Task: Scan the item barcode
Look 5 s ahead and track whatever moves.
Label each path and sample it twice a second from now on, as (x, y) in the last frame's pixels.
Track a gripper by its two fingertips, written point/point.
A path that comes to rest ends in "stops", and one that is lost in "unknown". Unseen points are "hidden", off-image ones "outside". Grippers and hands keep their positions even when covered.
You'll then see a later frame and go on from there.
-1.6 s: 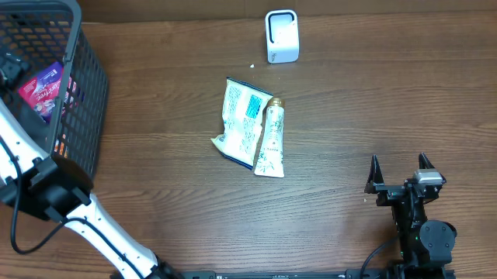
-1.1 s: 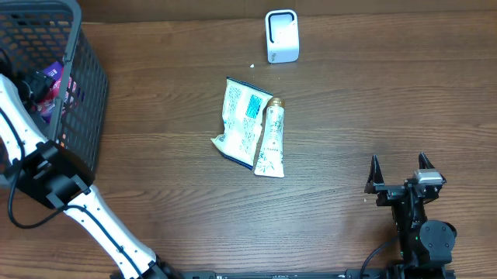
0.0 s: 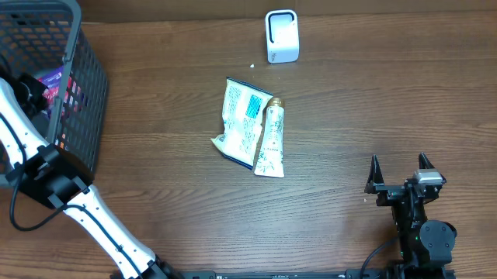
robot's left gripper: (40, 105)/(40, 105) outside (1, 92)/(23, 58) (37, 112)/(57, 83) (40, 115)/(61, 86) (23, 118)/(47, 89) (33, 114)/(56, 85) (34, 122)/(58, 95) (6, 114)/(37, 82) outside (3, 157)/(3, 157)

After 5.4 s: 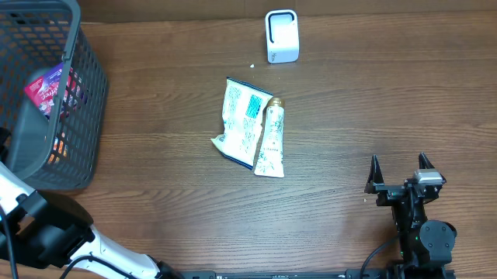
grey plastic basket: (45, 93) (47, 115) (47, 122) (47, 123) (48, 126) (49, 129) (49, 134) (50, 139) stops
pink and purple Carefree pack: (55, 91) (59, 113) (61, 120) (61, 121) (62, 123) (62, 125) (62, 128) (63, 132) stops
small orange packet: (58, 148) (50, 173) (48, 178) (48, 179) (53, 181) (58, 184) (61, 189) (65, 193) (66, 195) (66, 195) hidden
robot's left gripper: outside outside outside (13, 191)/(13, 190) (36, 203)/(36, 203) (38, 197)/(38, 197) (24, 196)/(24, 196) (46, 220)/(46, 220) (26, 198)/(26, 197) outside/(15, 102) (29, 137)/(54, 103)

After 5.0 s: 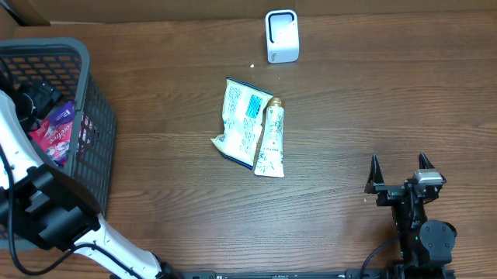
pink and purple Carefree pack: (63, 133) (63, 133) (63, 135) (64, 144) stops
robot's left gripper: (29, 137)/(54, 103) (46, 154)/(70, 124) (54, 151)/(71, 132) (59, 143)/(59, 143) (21, 112)/(31, 101) (45, 140)/(70, 111) (61, 149)/(87, 123) (50, 156)/(79, 131) (63, 149)/(75, 139) (69, 144)/(69, 144) (57, 120)/(57, 120)

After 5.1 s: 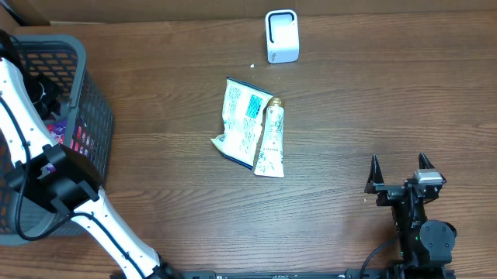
pink and purple Carefree pack: (63, 144) (64, 140) (66, 132) (67, 126) (69, 123) (57, 110) (15, 59) (133, 63) (231, 77) (266, 102) (301, 128)
robot's left gripper: (55, 118)/(55, 118) (25, 169)/(53, 138) (35, 182)/(56, 149) (59, 159)/(73, 132) (70, 137)/(71, 136) (52, 123)/(52, 122) outside (117, 61)/(118, 60) (244, 93)/(245, 93) (280, 123)/(302, 123) (240, 82)/(274, 77)

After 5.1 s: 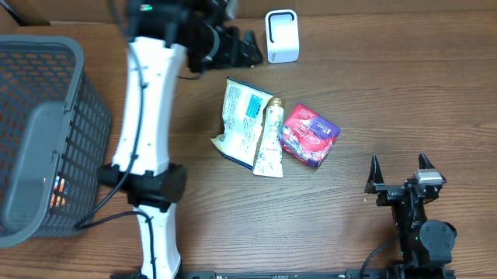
small orange packet: (56, 191) (56, 191) (56, 191) (56, 191) (55, 190) hidden hidden (32, 122) (121, 29) (241, 93) (246, 110)
robot's left gripper: (223, 64)/(259, 58) (50, 60)/(91, 30) outside (10, 189)/(27, 147) (36, 203)/(51, 166) (54, 205)/(63, 177) (59, 191)/(60, 190) (3, 119)/(3, 118) (128, 50)/(128, 49) (239, 106)/(241, 105) (228, 119)/(266, 115)

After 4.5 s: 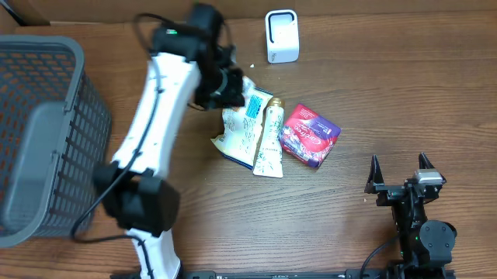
grey plastic basket: (47, 138) (47, 138) (47, 138) (47, 138) (47, 138) (47, 138) (47, 134) (47, 125) stops
small orange packet: (241, 93) (246, 110) (251, 126) (254, 136) stops
robot's left gripper: (239, 106)/(241, 105) (228, 119)/(266, 115) (159, 76)/(200, 61) (52, 79)/(58, 72) (23, 65)/(23, 64) (50, 69)/(51, 68) (46, 56)/(46, 56) (42, 42)/(42, 42) (35, 40)/(35, 39) (23, 111)/(47, 64) (72, 166)/(102, 126)

